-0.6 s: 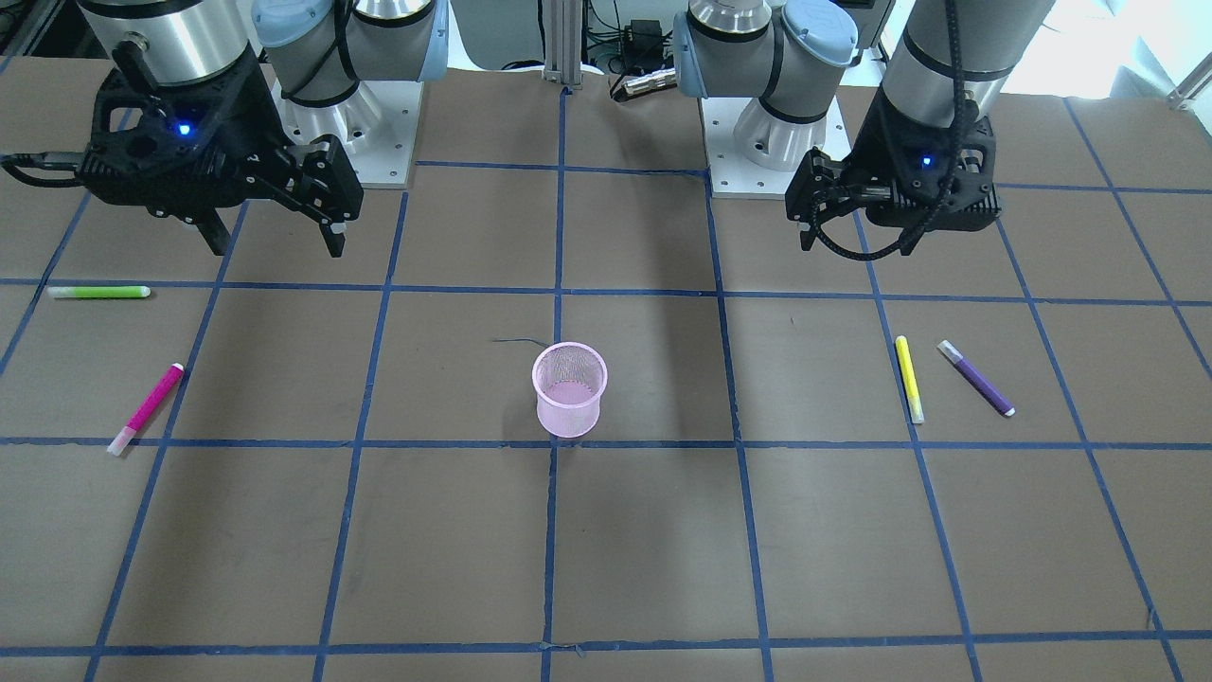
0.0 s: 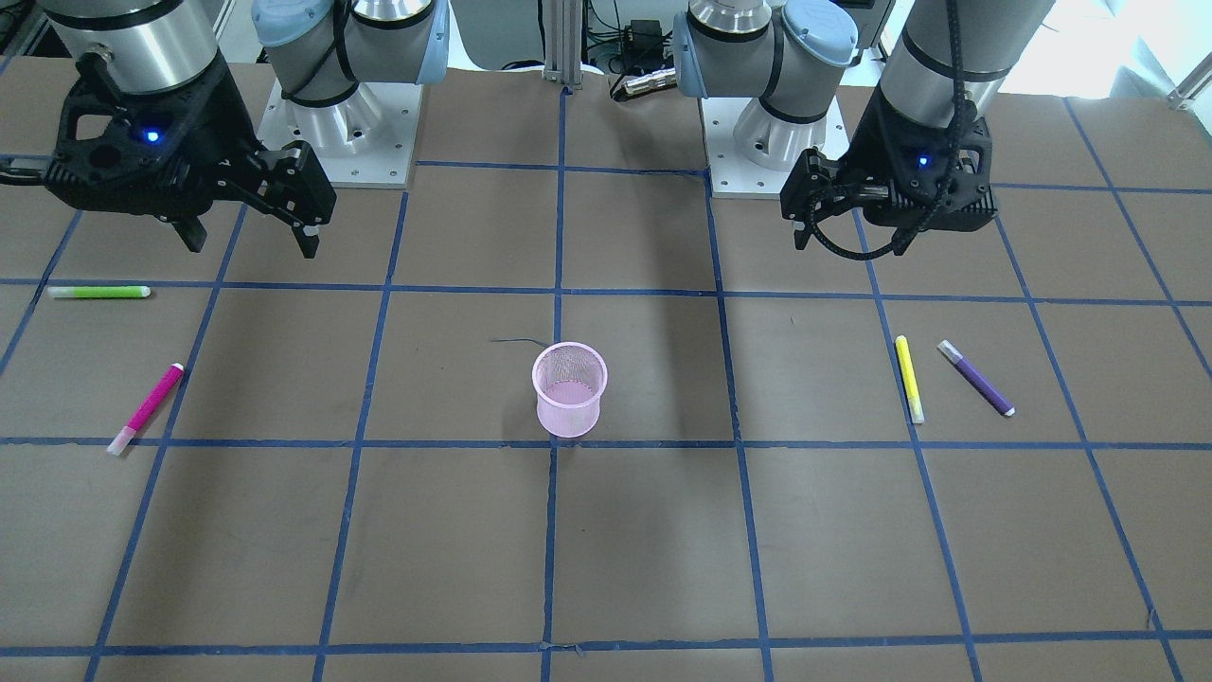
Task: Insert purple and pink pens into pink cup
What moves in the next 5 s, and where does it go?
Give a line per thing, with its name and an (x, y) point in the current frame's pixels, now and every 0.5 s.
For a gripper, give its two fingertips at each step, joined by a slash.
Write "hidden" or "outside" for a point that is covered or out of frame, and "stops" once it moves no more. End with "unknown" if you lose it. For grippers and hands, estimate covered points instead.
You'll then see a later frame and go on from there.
pink pen: (146, 409) (146, 409) (146, 409) (146, 409) (146, 409) (145, 409) (120, 406) (230, 390) (346, 375) (473, 350) (587, 329)
purple pen: (975, 379) (975, 379) (975, 379) (975, 379) (975, 379) (975, 379) (975, 379) (975, 379) (976, 379) (993, 376) (1007, 375)
robot's left gripper: (891, 249)/(802, 244) (925, 266)/(836, 265) (1044, 296)/(971, 313) (1077, 320)/(1023, 347) (1062, 366)/(1014, 395) (1046, 374)/(1004, 404) (1025, 383)/(991, 409) (1018, 390)/(986, 414) (1007, 395)/(984, 413) (1002, 399)/(992, 406) (1043, 397)/(1034, 403)
robot's right gripper: (305, 251)/(202, 244) (214, 291)/(127, 277) (195, 334)/(130, 312) (205, 362)/(150, 338) (192, 380)/(141, 358) (182, 377)/(158, 367) (158, 364)/(147, 359) (200, 344)/(189, 340) (379, 330)/(369, 326) (554, 306)/(548, 297) (625, 288)/(620, 277)

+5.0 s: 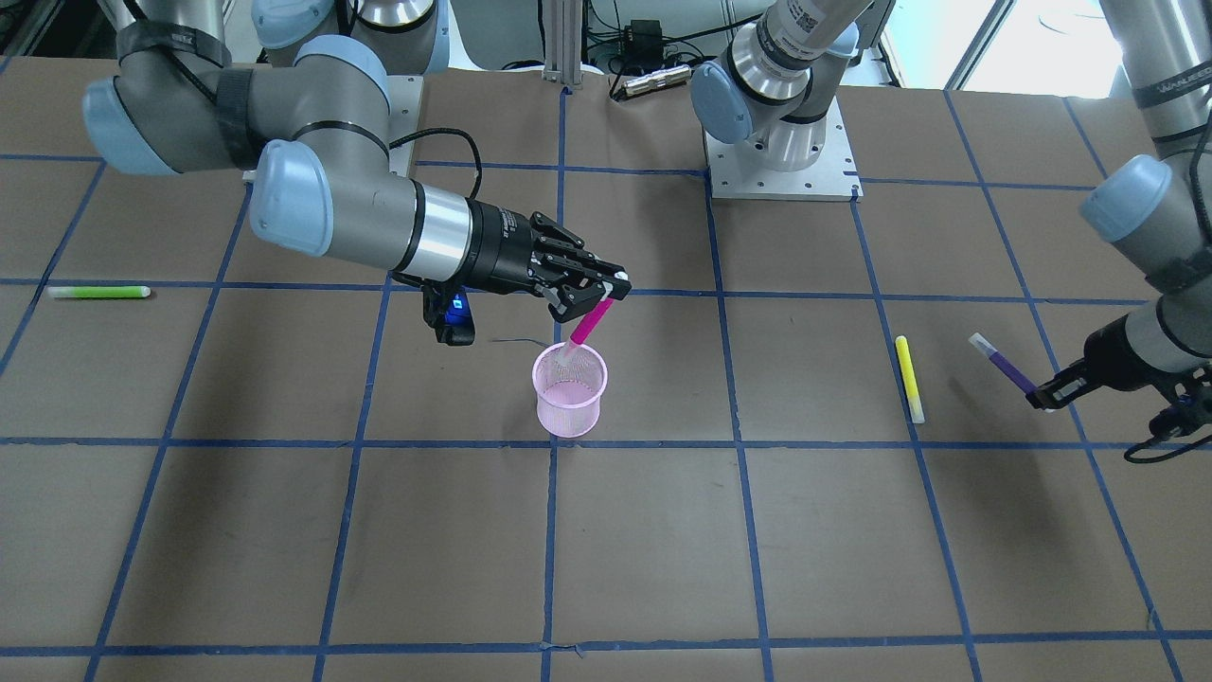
pink pen: (587, 328) (584, 344) (581, 360) (578, 377) stops
purple pen: (1009, 373) (987, 387) (966, 401) (944, 415) (781, 412) (667, 401) (603, 388) (592, 387) (584, 390) (576, 393) (568, 396)
robot's left gripper: (1037, 398)/(1028, 403) (1081, 399)/(1070, 404) (1048, 413)/(1034, 418) (962, 443)/(947, 448) (794, 442)/(778, 448) (666, 416)/(651, 421) (617, 401)/(603, 407) (609, 398)/(596, 404) (607, 396)/(593, 402) (627, 389)/(586, 409) (653, 379)/(574, 403)
robot's right gripper: (622, 287)/(617, 276) (629, 302)/(624, 291) (617, 327)/(612, 312) (532, 412)/(514, 360) (392, 411)/(340, 373) (320, 277)/(235, 259) (309, 226)/(212, 223) stops

